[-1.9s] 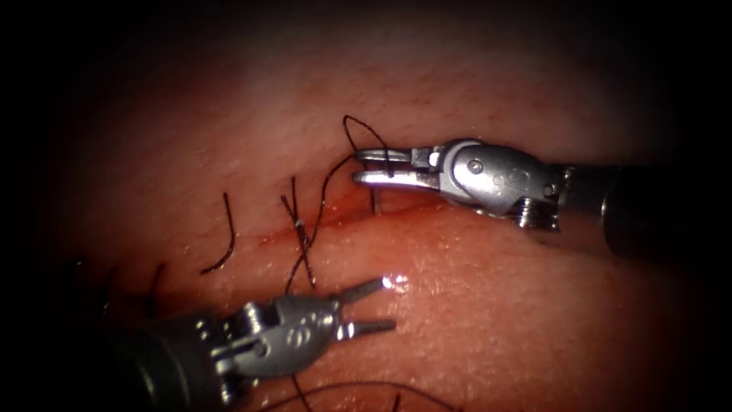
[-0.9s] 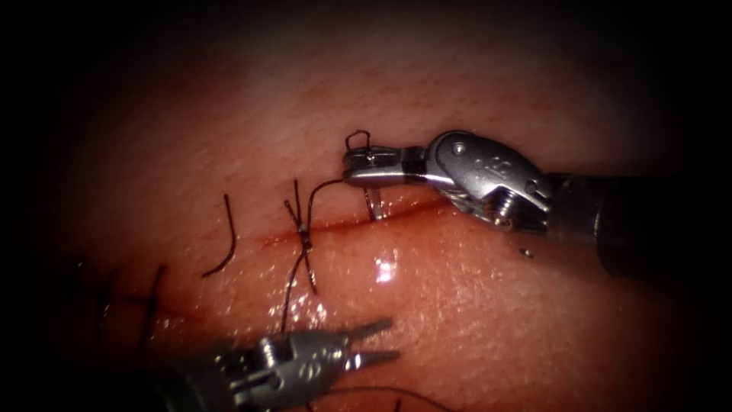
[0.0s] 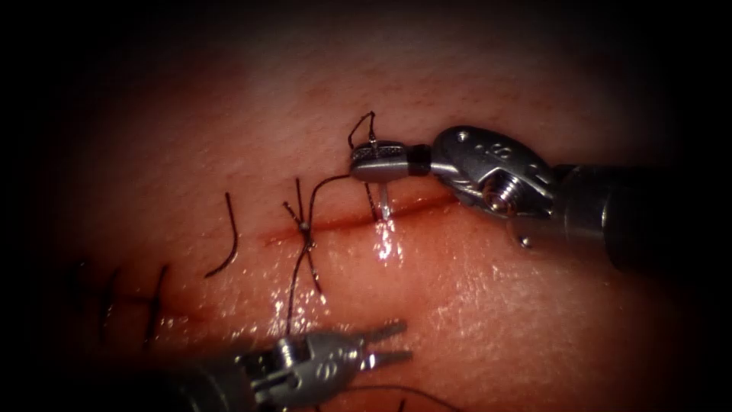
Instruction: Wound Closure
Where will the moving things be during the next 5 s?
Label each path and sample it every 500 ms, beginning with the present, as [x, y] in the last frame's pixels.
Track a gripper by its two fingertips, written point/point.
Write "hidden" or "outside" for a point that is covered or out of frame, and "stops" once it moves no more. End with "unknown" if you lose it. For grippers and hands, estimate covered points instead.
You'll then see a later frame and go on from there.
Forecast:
curved metal suture needle: [383, 191] [379, 188] [375, 185] [376, 183] [377, 181] [378, 178] [372, 186] [372, 202] [375, 215] [376, 225] [363, 235]
left gripper: [406, 326]/[412, 356] [408, 319]/[413, 347] [411, 312]/[414, 338] [408, 313]/[412, 339] [406, 314]/[409, 340] [404, 315]/[408, 341] [404, 319]/[408, 344] [404, 326]/[407, 350] [405, 333]/[408, 356] stops
right gripper: [352, 153]/[349, 171] [347, 150]/[344, 169] [341, 148]/[339, 167] [341, 140]/[339, 160] [342, 132]/[340, 153] [342, 129]/[339, 146] [335, 139]/[331, 156] [335, 157]/[330, 174] [339, 177]/[334, 189] [339, 198]/[336, 204] [335, 238]/[333, 243]

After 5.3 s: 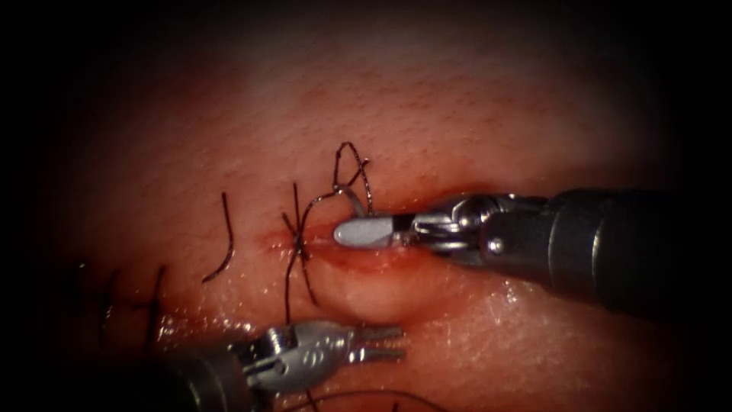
curved metal suture needle: [367, 232] [361, 206] [361, 206] [361, 206] [361, 203] [360, 201] [365, 198] [370, 203] [374, 218] [378, 237] [372, 258]
long black suture thread: [288, 286] [288, 272] [286, 272] [286, 272] [286, 272] [286, 272] [287, 270] [287, 272] [289, 280] [291, 287] [291, 293]
left gripper: [403, 332]/[405, 355] [396, 320]/[400, 341] [393, 320]/[398, 341] [394, 319]/[398, 341] [394, 320]/[398, 341] [395, 320]/[398, 341] [396, 321]/[399, 342] [398, 324]/[401, 346] [400, 331]/[403, 352] [401, 336]/[404, 357] [398, 336]/[401, 356]
right gripper: [336, 230]/[334, 236] [324, 217]/[318, 255] [349, 196]/[342, 246] [340, 136]/[334, 190] [325, 144]/[320, 183] [311, 151]/[306, 176] [319, 156]/[315, 170] [328, 166]/[326, 172] [332, 183]/[330, 189] [334, 204]/[333, 210] [321, 237]/[320, 242]

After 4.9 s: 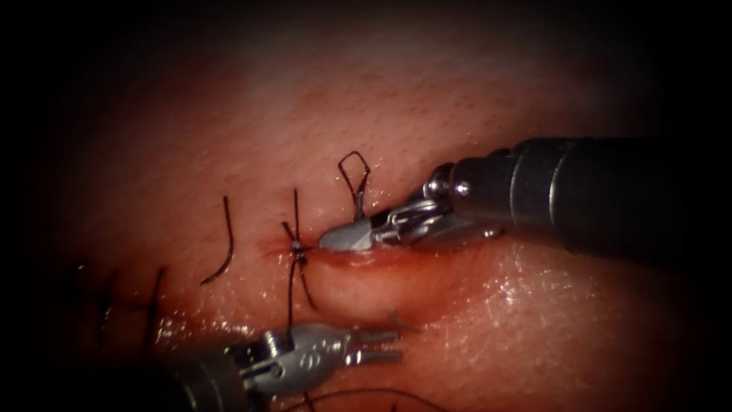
curved metal suture needle: [372, 257] [373, 259] [364, 223] [363, 215] [363, 215] [365, 221] [377, 254] [373, 288] [350, 310] [269, 283] [242, 273]
long black suture thread: [292, 293] [289, 292] [286, 280] [289, 277] [289, 277] [299, 286] [297, 311] [305, 325] [318, 336] [339, 332] [323, 309]
left gripper: [398, 336]/[401, 356] [398, 336]/[401, 357] [363, 303]/[368, 353] [369, 263]/[383, 336] [404, 254]/[412, 296] [400, 257]/[404, 278] [405, 279]/[406, 300] [378, 315]/[374, 339] [344, 353]/[337, 375] [290, 385]/[289, 399] [261, 384]/[266, 408]
right gripper: [320, 238]/[319, 243] [324, 235]/[323, 240] [344, 199]/[339, 222] [437, 180]/[436, 204] [524, 177]/[530, 201] [514, 208]/[524, 262] [431, 267]/[437, 336] [410, 260]/[410, 327] [393, 255]/[387, 319] [393, 255]/[386, 319] [393, 249]/[384, 312]

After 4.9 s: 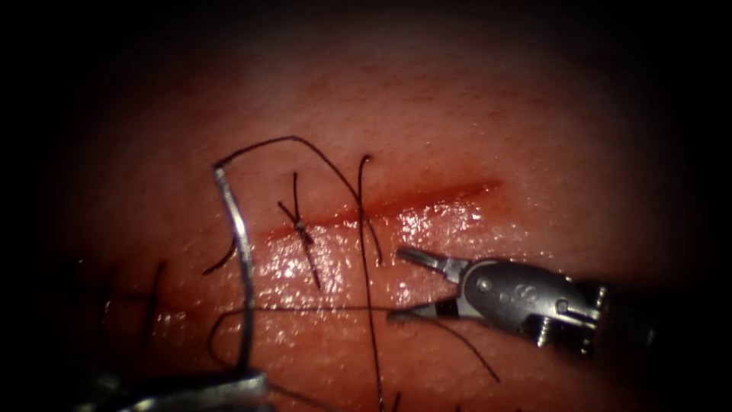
curved metal suture needle: [245, 269] [229, 290] [229, 286] [196, 269] [114, 233] [48, 203] [51, 200] [53, 197] [71, 203] [78, 199] hidden
long black suture thread: [324, 309] [320, 309] [322, 304] [311, 300] [283, 297] [261, 294] [260, 291] [258, 288] [263, 278] [263, 280] [250, 283]
left gripper: [265, 381]/[271, 407] [244, 396]/[246, 410] [244, 380]/[248, 405] [202, 350]/[209, 378] [99, 297]/[107, 323] [20, 253]/[29, 278] [36, 250]/[45, 277] [53, 246]/[62, 277] [79, 253]/[88, 283] [86, 252]/[95, 282] outside
right gripper: [398, 252]/[389, 317] [374, 240]/[365, 294] [394, 308]/[389, 334] [411, 337]/[409, 362] [423, 310]/[420, 373] [428, 286]/[426, 371] [405, 275]/[403, 322] [382, 264]/[381, 274] outside outside outside

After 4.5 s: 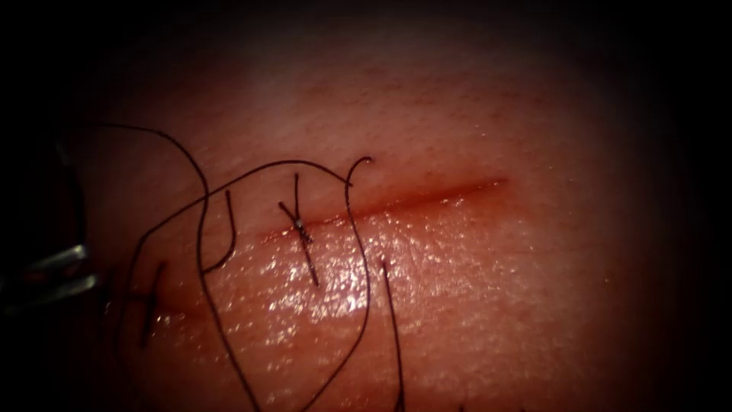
long black suture thread: [263, 280] [250, 283] [237, 286] [232, 288] [230, 291] [229, 292] [249, 243] [237, 223] [229, 223] [231, 224] [234, 227]
left gripper: [86, 252]/[95, 282] outside outside outside [25, 169]/[38, 196] [29, 171]/[42, 196] [54, 175]/[65, 200] [51, 175]/[62, 200] [25, 170]/[37, 195] [41, 174]/[52, 199] [51, 177]/[62, 202]
right gripper: outside outside [546, 320]/[547, 410] [484, 296]/[485, 366] [406, 266]/[408, 309] [381, 276]/[381, 284] outside outside outside [407, 262]/[419, 326] [380, 278]/[383, 303]

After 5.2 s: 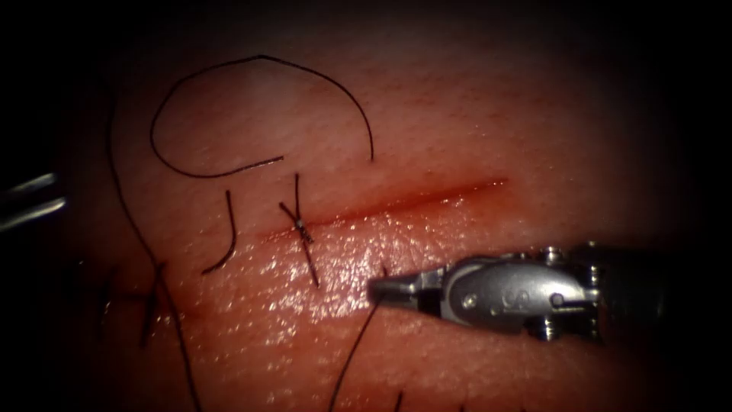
long black suture thread: [234, 229] [249, 258] [260, 280] [256, 280] [256, 280] [257, 287] [259, 302] [262, 317] [269, 328] [278, 328] [280, 327]
left gripper: [55, 179]/[65, 204] [58, 180]/[68, 205] [60, 182]/[69, 207] [58, 184]/[68, 209] [63, 185]/[72, 209] [67, 186]/[76, 210] [71, 187]/[79, 212] [74, 188]/[83, 213] [81, 189]/[89, 214] [91, 191]/[99, 215] [94, 192]/[102, 216]
right gripper: [369, 285]/[369, 294] outside outside outside outside [373, 269]/[382, 327] [379, 324]/[385, 360] [385, 379]/[387, 392] [438, 366]/[443, 397] [480, 241]/[490, 322] [394, 149]/[403, 227]

